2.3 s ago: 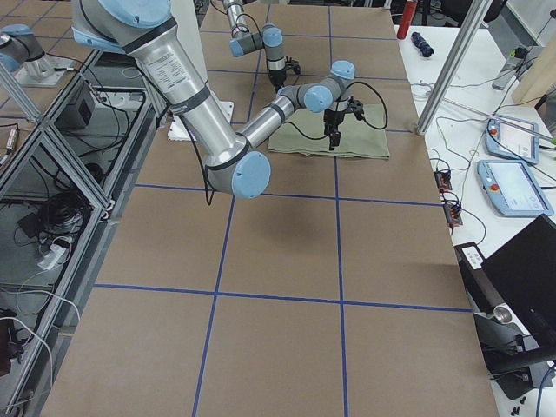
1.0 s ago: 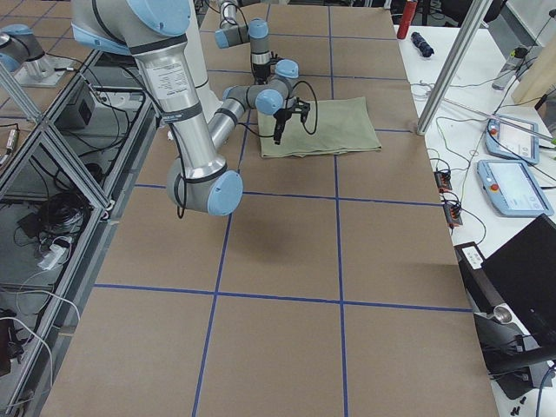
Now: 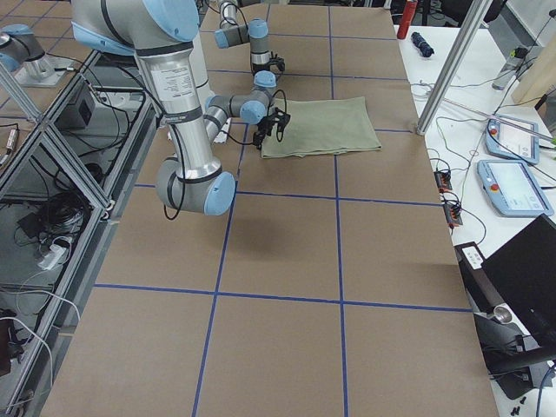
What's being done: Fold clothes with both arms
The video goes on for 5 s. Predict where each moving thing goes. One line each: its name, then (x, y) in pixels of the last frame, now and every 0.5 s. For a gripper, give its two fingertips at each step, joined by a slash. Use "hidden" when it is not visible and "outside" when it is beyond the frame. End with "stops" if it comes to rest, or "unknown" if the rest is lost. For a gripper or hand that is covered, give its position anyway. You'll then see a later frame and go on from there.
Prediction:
olive green garment: (318, 128) (318, 128) (317, 128) (316, 128) (312, 126) (307, 125) (303, 124) (299, 123) (300, 122) (306, 122) (310, 122)
robot's left gripper: (264, 103)/(264, 104) (264, 103)/(264, 103) (264, 103)/(264, 103) (263, 103)/(263, 104) (263, 103)/(263, 103) (258, 98)/(258, 98) (244, 88)/(244, 88) (250, 83)/(250, 83) (282, 87)/(282, 87) (302, 91)/(302, 91) (315, 90)/(315, 90)
robot's right gripper: (268, 137)/(259, 149) (268, 138)/(259, 150) (266, 141)/(260, 150) (263, 145)/(261, 147) (263, 142)/(263, 143) (261, 133)/(261, 134) (245, 117)/(244, 118) (258, 112)/(257, 113) (292, 111)/(292, 112) (308, 116)/(307, 117) (318, 116)/(317, 117)

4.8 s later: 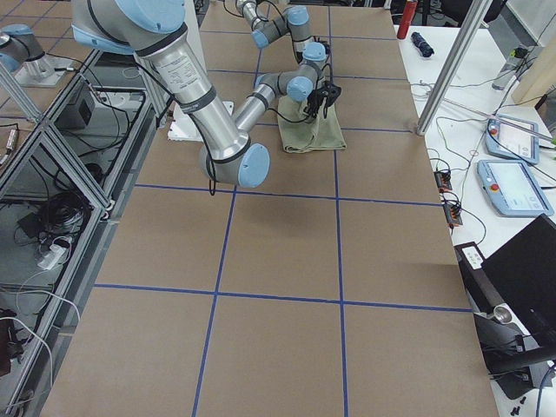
robot's left gripper: (311, 91)/(312, 91) (321, 90)/(322, 91) (339, 81)/(344, 87) (343, 67)/(348, 75) (349, 49)/(351, 58) (352, 34)/(354, 43) (353, 31)/(355, 40) (354, 30)/(356, 39) (354, 28)/(355, 37) (355, 27)/(357, 35) (356, 21)/(356, 30)
robot's right gripper: (314, 116)/(313, 117) (324, 117)/(323, 118) (348, 121)/(341, 130) (348, 111)/(337, 125) (324, 105)/(318, 118) (308, 105)/(305, 118) (309, 109)/(308, 122) (325, 108)/(325, 121) (338, 108)/(338, 121) (351, 105)/(351, 119) (367, 117)/(370, 131)

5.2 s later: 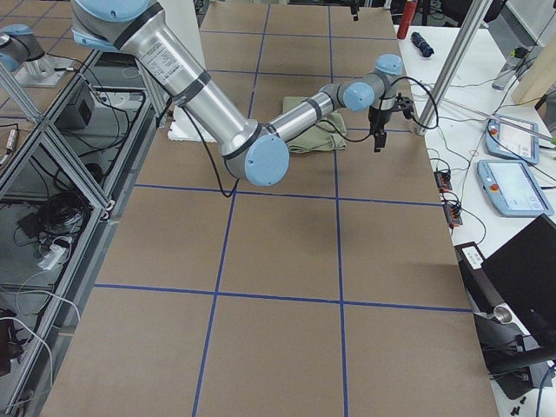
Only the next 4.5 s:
robot's left gripper: (356, 13)/(355, 22) outside outside outside outside outside stops
robot's right gripper: (371, 134)/(376, 150) (369, 194)/(380, 215) (345, 250)/(357, 276) (328, 271)/(336, 301) (316, 276)/(319, 309) (304, 282)/(304, 315) (296, 278)/(292, 311) (299, 258)/(295, 289) (300, 253)/(296, 283) (300, 253)/(296, 283)

